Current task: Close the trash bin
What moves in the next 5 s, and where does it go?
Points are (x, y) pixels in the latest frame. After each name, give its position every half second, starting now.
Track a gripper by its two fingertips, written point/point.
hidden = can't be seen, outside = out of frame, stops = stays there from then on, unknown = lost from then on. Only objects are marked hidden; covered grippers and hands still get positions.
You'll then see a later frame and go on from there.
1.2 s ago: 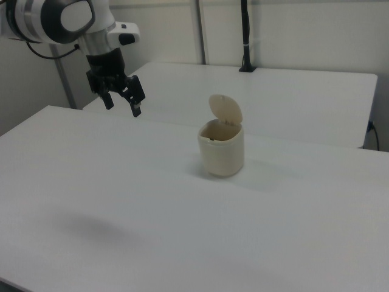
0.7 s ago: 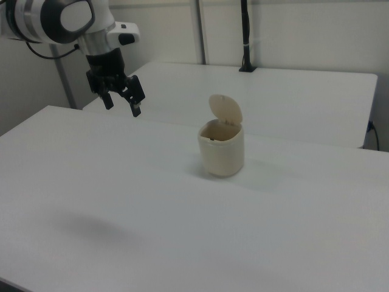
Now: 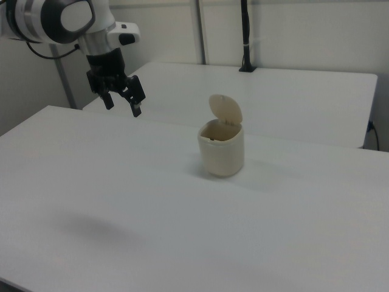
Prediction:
cream trash bin lid: (226, 109) (226, 109) (226, 109) (226, 109) (226, 109) (226, 109) (226, 109) (226, 109) (226, 109) (225, 111) (224, 117)
gripper: (138, 114)/(114, 108) (142, 112)/(117, 106) (181, 86)/(157, 81) (222, 72)/(202, 61) (232, 79)/(223, 70) (227, 82)/(227, 82) (233, 93)/(233, 92) (233, 88)/(233, 88) (232, 89)/(232, 89) (232, 95)/(232, 94) (225, 104)/(225, 103)

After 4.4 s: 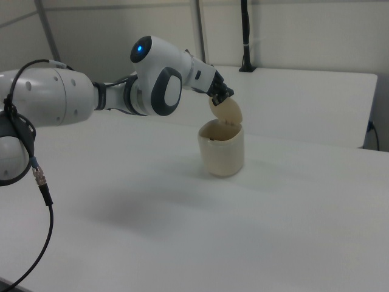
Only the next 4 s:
cream trash bin lid: (226, 109) (224, 116) (223, 123) (222, 127) (221, 130) stops
gripper: (232, 94)/(232, 94) (226, 100)/(226, 100) (224, 118)/(224, 118) (226, 132)/(226, 132) (225, 131)/(225, 131) (203, 109)/(203, 109) (156, 111)/(155, 110) (130, 117)/(118, 114) (143, 117)/(116, 113)

